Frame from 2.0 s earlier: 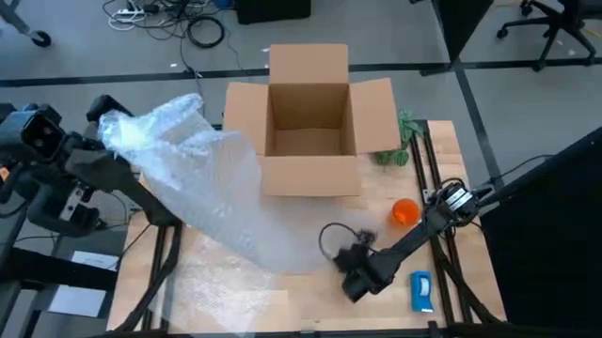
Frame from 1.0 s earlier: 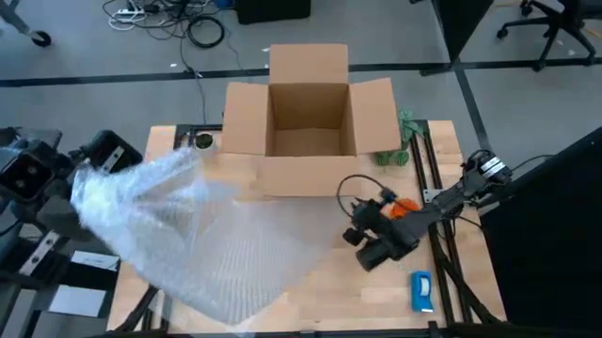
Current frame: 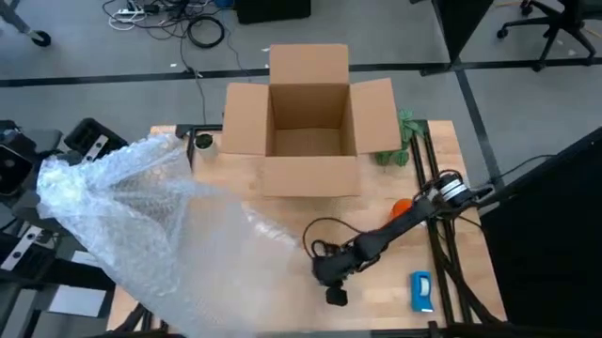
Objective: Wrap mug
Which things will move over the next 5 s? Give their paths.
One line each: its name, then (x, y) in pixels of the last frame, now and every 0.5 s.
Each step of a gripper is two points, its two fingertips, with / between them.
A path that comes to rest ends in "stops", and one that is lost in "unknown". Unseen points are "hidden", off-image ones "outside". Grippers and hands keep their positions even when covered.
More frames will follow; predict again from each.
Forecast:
bubble wrap sheet: (174, 239) (235, 242) (263, 257) (267, 258) (270, 259) (273, 259) (275, 258) (278, 258) stops
orange mug: (405, 213) (405, 213) (405, 213) (405, 213) (405, 213) hidden hidden hidden (405, 213) (354, 230) (319, 243)
left gripper: (59, 189)/(58, 193) (132, 199)/(131, 204) (195, 236)/(194, 240) (201, 246)/(201, 255) (207, 256)/(208, 270) (213, 256)/(216, 269) (220, 253)/(223, 264) (226, 250)/(230, 260) (232, 247)/(236, 256) (238, 240)/(243, 249) (240, 235)/(244, 245)
right gripper: (317, 261)/(318, 253) (340, 226)/(343, 218) (323, 247)/(325, 238) (326, 245)/(329, 236) (330, 243)/(333, 233) (349, 232)/(354, 223) (372, 220)/(380, 210) (389, 213)/(397, 204) (396, 215)/(401, 208) (355, 234)/(356, 227) (325, 249)/(325, 242)

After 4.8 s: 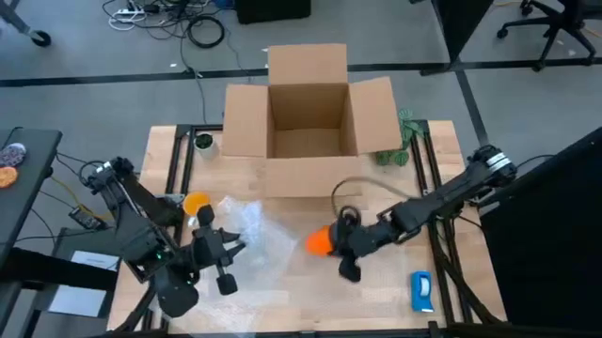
orange mug: (323, 240) (313, 248) (306, 253) (304, 253) (302, 254) (302, 254) (316, 252) (358, 250) (368, 248) stops
left gripper: (242, 236)/(246, 245) (236, 235)/(240, 246) (234, 237)/(237, 250) (233, 237)/(236, 249) (233, 236)/(236, 248) (233, 233)/(236, 246) (234, 229)/(236, 241) (239, 233)/(242, 244) (261, 246)/(264, 255) (272, 251)/(274, 259) (274, 251)/(277, 259)
right gripper: (330, 246)/(329, 238) (318, 254)/(318, 246) (309, 259)/(310, 251) (308, 260)/(309, 251) (305, 261)/(306, 253) (305, 261)/(307, 252) (318, 259)/(321, 253) (359, 260)/(367, 257) (367, 260)/(375, 258) stops

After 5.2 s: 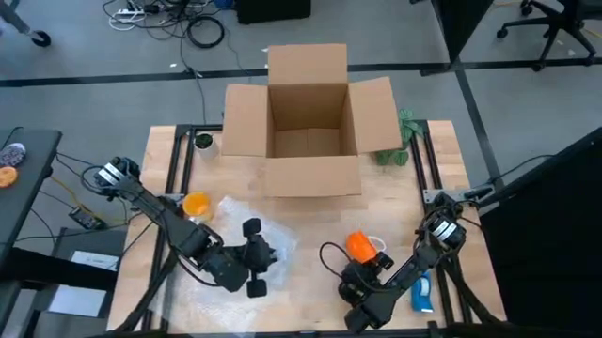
left gripper: (276, 251)/(278, 259) (278, 251)/(281, 260) (279, 250)/(281, 259) (267, 245)/(269, 254) (250, 238)/(252, 247) (237, 226)/(239, 233) (236, 220)/(240, 226) (239, 215)/(243, 221) (246, 223)/(249, 228) (255, 243)/(257, 247) (247, 242)/(249, 245)
right gripper: (363, 260)/(371, 255) (356, 267)/(364, 266) stops

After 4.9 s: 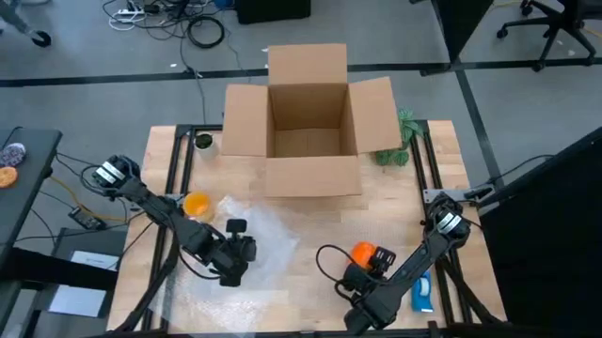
orange mug: (363, 258) (360, 257) (349, 266) (336, 266) (334, 257) (332, 248) (330, 239) (328, 231) (329, 225) (334, 225) (337, 228)
left gripper: (250, 243)/(252, 247) (233, 236)/(235, 239) (236, 231)/(238, 235) (244, 230)/(245, 234) (252, 240)/(252, 247) (261, 251)/(259, 260) (268, 249)/(267, 261) (276, 246)/(275, 259) (282, 245)/(281, 258) (285, 248)/(285, 261) (290, 247)/(291, 260)
right gripper: (356, 266)/(363, 269) (354, 265)/(361, 269) (348, 273)/(356, 270) (336, 273)/(343, 269) (333, 265)/(341, 261) (331, 256)/(339, 253) (329, 247)/(337, 244) (328, 238)/(336, 234) (331, 232)/(338, 227) (342, 230)/(345, 223) (350, 231)/(351, 223)

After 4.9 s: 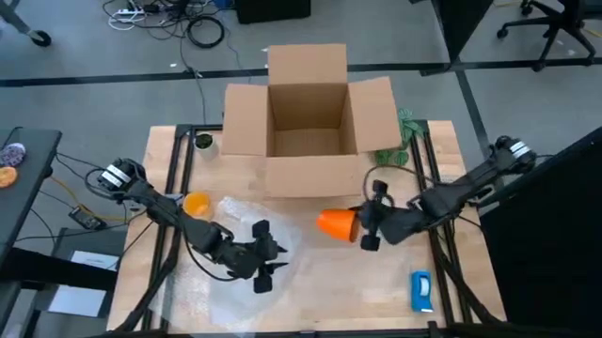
orange mug: (338, 224) (337, 243) (337, 240) (349, 235) (354, 228) (347, 214) (342, 228) (342, 230) (342, 233) stops
left gripper: (288, 251)/(289, 264) (296, 232)/(300, 243) (308, 223)/(312, 233) (316, 212)/(319, 222) (315, 207)/(319, 217) (317, 206)/(320, 218) (325, 218)/(328, 228) (330, 221)/(333, 232) (331, 223)/(334, 234) stops
right gripper: (350, 228)/(351, 221) (349, 241)/(350, 233) (347, 242)/(349, 233) (356, 241)/(360, 233) (358, 235)/(364, 228) (350, 222)/(357, 216) (349, 233)/(354, 226) (351, 234)/(356, 226) (363, 233)/(367, 222) (375, 232)/(379, 219) (379, 234)/(383, 220)

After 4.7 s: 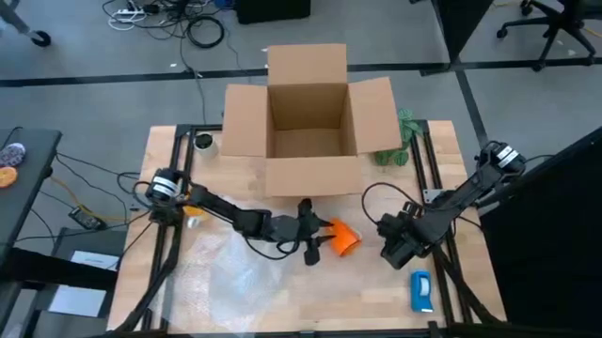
right gripper: (379, 232)/(384, 218) (379, 235)/(382, 221) (378, 238)/(380, 224) (367, 244)/(370, 232) (356, 257)/(360, 238) (352, 260)/(357, 238) (354, 264)/(358, 241) (379, 262)/(385, 232) (370, 262)/(375, 237) (362, 262)/(366, 242) (349, 260)/(355, 243)

